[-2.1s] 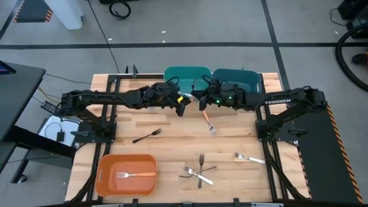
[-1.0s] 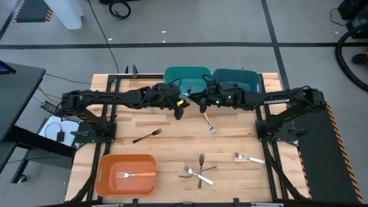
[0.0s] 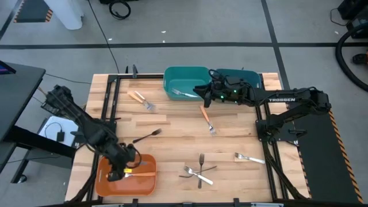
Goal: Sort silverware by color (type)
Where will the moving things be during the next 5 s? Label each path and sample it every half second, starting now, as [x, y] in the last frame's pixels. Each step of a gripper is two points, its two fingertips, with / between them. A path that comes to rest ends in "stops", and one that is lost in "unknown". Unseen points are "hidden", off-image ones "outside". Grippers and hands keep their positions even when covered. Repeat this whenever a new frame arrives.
robot's left gripper: [124, 171]/[124, 173] [132, 170]/[132, 174] [145, 143]/[146, 148] [145, 94]/[146, 98] [145, 87]/[146, 91] [152, 99]/[152, 102] [153, 103]/[154, 106] [154, 102]/[155, 105] [153, 93]/[155, 97] stops
robot's right gripper: [193, 89]/[195, 87] [193, 96]/[194, 94] [193, 97]/[195, 94] [194, 93]/[196, 91] [197, 90]/[199, 87] [201, 83]/[203, 81] [202, 81]/[204, 79] [201, 83]/[203, 80] [196, 99]/[198, 98] [200, 107]/[200, 107] [201, 99]/[201, 99]

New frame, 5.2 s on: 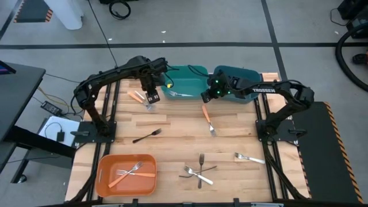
orange-handled fork: [141, 102] [141, 102] [141, 102] [141, 102] [141, 102] [138, 119] [138, 126] stops
white-handled fork: [145, 99] [145, 99] [145, 99] [145, 99] [145, 99] [143, 100] hidden hidden [183, 88] [185, 88] [186, 89]
robot's left gripper: [152, 93]/[153, 97] [152, 94]/[153, 98] [151, 102]/[152, 105] [148, 99]/[148, 103] [150, 101]/[150, 105] [150, 101]/[150, 101] [150, 94]/[150, 94] [178, 65]/[178, 65] [184, 75]/[184, 77] [187, 67]/[188, 70] [175, 62]/[176, 66]
robot's right gripper: [203, 95]/[203, 95] [199, 97]/[199, 97] [200, 88]/[200, 88] [200, 89]/[200, 88] [200, 88]/[200, 88] [200, 88]/[200, 88] [200, 79]/[200, 79] [202, 73]/[203, 73] [202, 74]/[203, 73] [203, 73]/[203, 73] [203, 93]/[203, 93]

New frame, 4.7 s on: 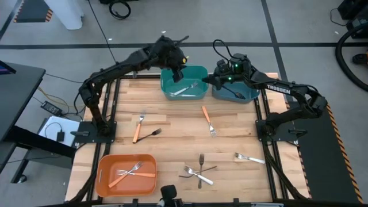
white-handled fork: [198, 175] [198, 175] [198, 175] [198, 175] [198, 175] [198, 175] [198, 175] [198, 171] [198, 164] stops
robot's left gripper: [185, 63]/[186, 66] [170, 60]/[172, 64] [164, 80]/[165, 84] [169, 100]/[169, 104] [171, 105]/[172, 109] [171, 99]/[173, 103] [172, 99]/[174, 102] [170, 99]/[171, 103] [170, 99]/[171, 102] [169, 95]/[171, 98] [169, 92]/[170, 96]
robot's right gripper: [202, 80]/[202, 80] [210, 101]/[210, 101] [216, 115]/[216, 115] [218, 136]/[218, 136] [217, 158]/[217, 155] [213, 169]/[211, 165] [213, 172]/[211, 168] [213, 170]/[213, 169] [215, 170]/[215, 170] [218, 174]/[218, 174] [220, 128]/[220, 127]

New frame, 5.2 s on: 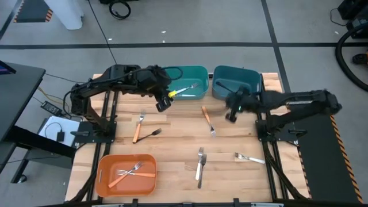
orange-handled fork: [139, 127] [139, 127] [139, 127] [139, 127] [139, 127] [139, 127] [139, 127] [139, 127] [140, 127] [139, 122] [133, 136]
robot's left gripper: [168, 87]/[170, 91] [164, 70]/[166, 74] [158, 63]/[160, 67] [157, 62]/[160, 65] [158, 77]/[162, 81] [150, 101]/[155, 103] [144, 121]/[149, 123] [137, 126]/[142, 127] [137, 128]/[141, 129] [141, 124]/[143, 125] [129, 130]/[130, 132]
robot's right gripper: [226, 104]/[227, 103] [240, 86]/[240, 86] [243, 89]/[243, 88] [241, 82]/[243, 79] [237, 70]/[239, 67] [241, 69]/[243, 66] [239, 69]/[241, 67] [236, 71]/[238, 69] [234, 73]/[236, 70] [233, 73]/[235, 71] [233, 70]/[236, 67]

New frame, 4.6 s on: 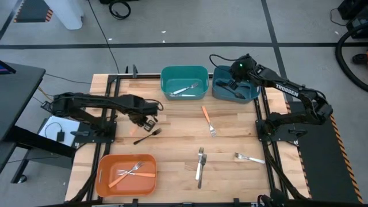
orange-handled fork: [139, 121] [132, 139] [126, 157] [122, 172] [127, 175] [132, 179] stops
robot's left gripper: [140, 122]/[142, 123] [124, 138]/[125, 140] [122, 165]/[121, 168] [123, 169]/[123, 172] [130, 168]/[131, 172] [145, 159]/[146, 162] [159, 136]/[159, 140] [161, 117]/[162, 120] [161, 113]/[162, 117] [160, 112]/[162, 115] [157, 111]/[159, 115]
robot's right gripper: [233, 73]/[235, 71] [234, 68]/[236, 65] [235, 70]/[237, 68] [238, 83]/[240, 81] [238, 101]/[239, 99] [248, 123]/[249, 121] [248, 136]/[250, 133] [249, 153]/[251, 149] [251, 160]/[252, 156] [249, 158]/[251, 154] [249, 155]/[250, 154]

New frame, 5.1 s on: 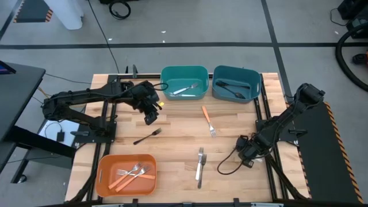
white-handled fork: [248, 156] [235, 132] hidden [199, 85] [194, 86] stops
robot's left gripper: [157, 110]/[159, 114] [157, 99]/[160, 102] [159, 85]/[162, 88] [157, 80]/[160, 83] [154, 76]/[156, 79] [154, 89]/[157, 92] [149, 112]/[151, 115] [145, 132]/[147, 136] [146, 133]/[149, 137] [147, 134]/[150, 137] [150, 134]/[150, 134]
robot's right gripper: [248, 155]/[248, 154] [235, 135]/[236, 134] [200, 81]/[201, 80] [193, 76]/[194, 75] [190, 80]/[192, 76] [193, 67]/[195, 63] [202, 61]/[206, 57] [210, 65]/[213, 61] [211, 68]/[214, 64] stops

